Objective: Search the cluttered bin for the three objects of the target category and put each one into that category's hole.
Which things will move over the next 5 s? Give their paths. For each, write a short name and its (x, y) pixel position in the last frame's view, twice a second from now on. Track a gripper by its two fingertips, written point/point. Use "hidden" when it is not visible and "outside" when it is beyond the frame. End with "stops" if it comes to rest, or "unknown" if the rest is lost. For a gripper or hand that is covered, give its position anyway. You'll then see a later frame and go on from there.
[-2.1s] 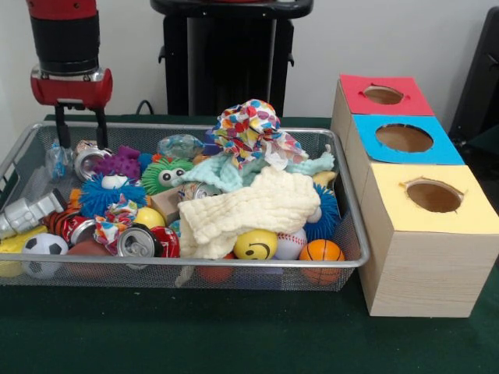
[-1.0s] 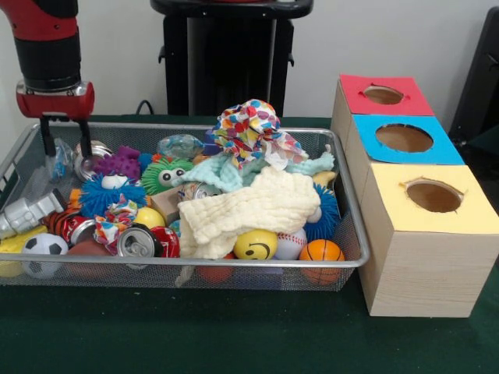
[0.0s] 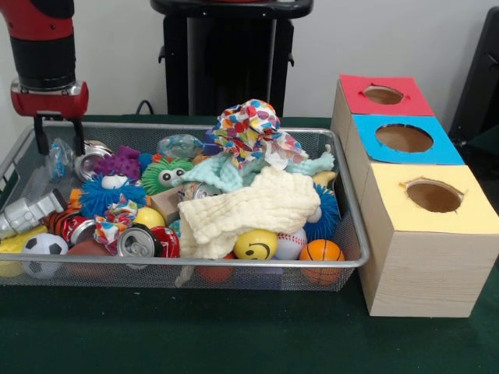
crushed clear plastic bottle with blue label: (60, 160) (59, 160) (60, 160) (59, 160) (58, 160) (59, 162) (60, 166) (59, 167) (57, 163) (57, 161) (68, 179)
gripper: (72, 157)/(45, 156) (70, 156)/(43, 156) (75, 160)/(49, 160) (69, 160)/(43, 160) (65, 157)/(39, 156) (71, 158)/(45, 158) (77, 165)/(52, 165) (70, 165)/(57, 165) (68, 164)/(55, 164) (65, 150)/(52, 150) (49, 131)/(49, 131)

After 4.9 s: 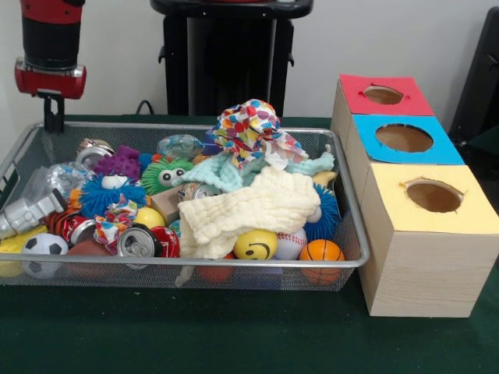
crushed clear plastic bottle with blue label: (68, 179) (68, 179) (68, 179) (68, 179) (68, 179) (68, 179) (68, 179) (68, 181) (69, 183) (61, 184) (56, 185)
gripper: (50, 133)/(50, 133) (65, 133)/(65, 133) (108, 144)/(82, 143) (99, 138)/(72, 136) (53, 122)/(26, 115) (39, 128)/(16, 122) (49, 146)/(29, 140) (68, 167)/(48, 162) (85, 177)/(66, 171) (83, 177)/(66, 171) (78, 174)/(60, 168)

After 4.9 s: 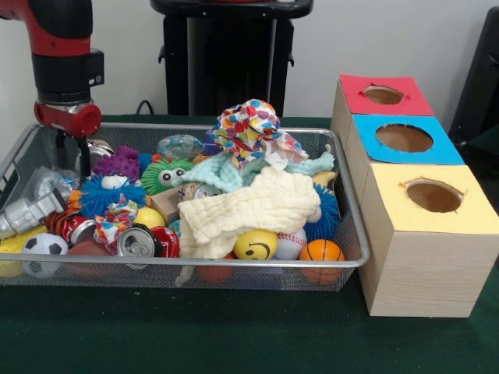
gripper: (74, 171)/(56, 164) (65, 158)/(44, 151) (50, 156)/(31, 149) (51, 165)/(34, 158) (54, 174)/(38, 167) (55, 181)/(41, 174) (64, 187)/(50, 180) (72, 187)/(57, 180) (69, 183)/(53, 176) (60, 184)/(43, 176) (57, 183)/(40, 174)

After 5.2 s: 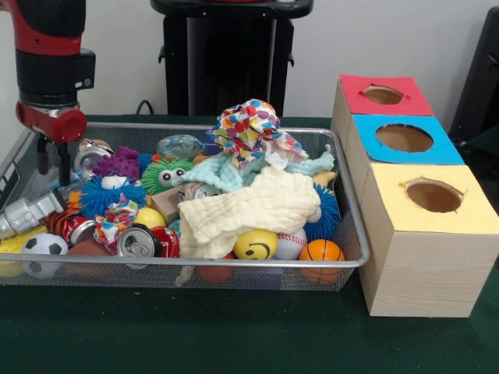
gripper: (58, 184)/(41, 176) (56, 183)/(39, 174) (47, 181)/(31, 172) (36, 179)/(21, 170) (31, 176)/(15, 168) (55, 184)/(37, 176) (85, 190)/(65, 182) (99, 180)/(80, 171) (75, 158)/(56, 147) (67, 152)/(48, 141) (80, 160)/(62, 149)

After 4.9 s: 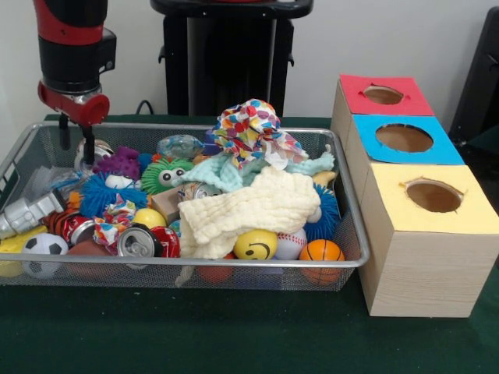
crushed clear plastic bottle with blue label: (64, 184) (63, 184) (58, 184) (52, 185) (49, 185) (48, 185) (48, 185) (42, 182) (39, 178) (37, 173) (34, 157)
gripper: (82, 161)/(64, 151) (86, 174)/(67, 164) (79, 184)/(60, 173) (69, 187)/(50, 176) (64, 184)/(45, 172) (69, 187)/(50, 176) (70, 193)/(50, 182) (57, 192)/(51, 189) (53, 187)/(51, 186) (51, 182)/(49, 181) (47, 164)/(45, 163)

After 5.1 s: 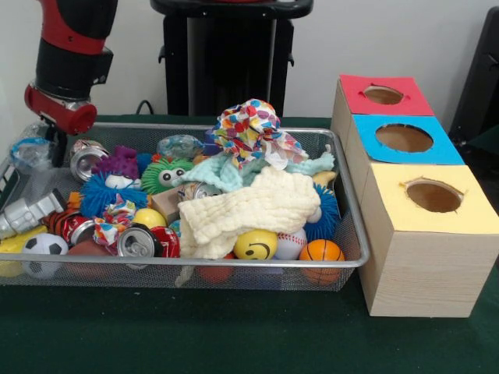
crushed clear plastic bottle with blue label: (33, 153) (31, 138) (53, 126) (92, 124) (148, 116) (241, 96) (295, 77) (324, 74) (358, 84) (364, 100) (354, 111)
gripper: (46, 162)/(44, 161) (43, 143)/(41, 142) (72, 137)/(70, 136) (114, 135)/(112, 135) (174, 127)/(172, 126) (259, 108)/(257, 107) (318, 85)/(315, 85) (338, 85)/(336, 85) (377, 96)/(375, 95) (376, 113)/(374, 112) (364, 124)/(362, 123)

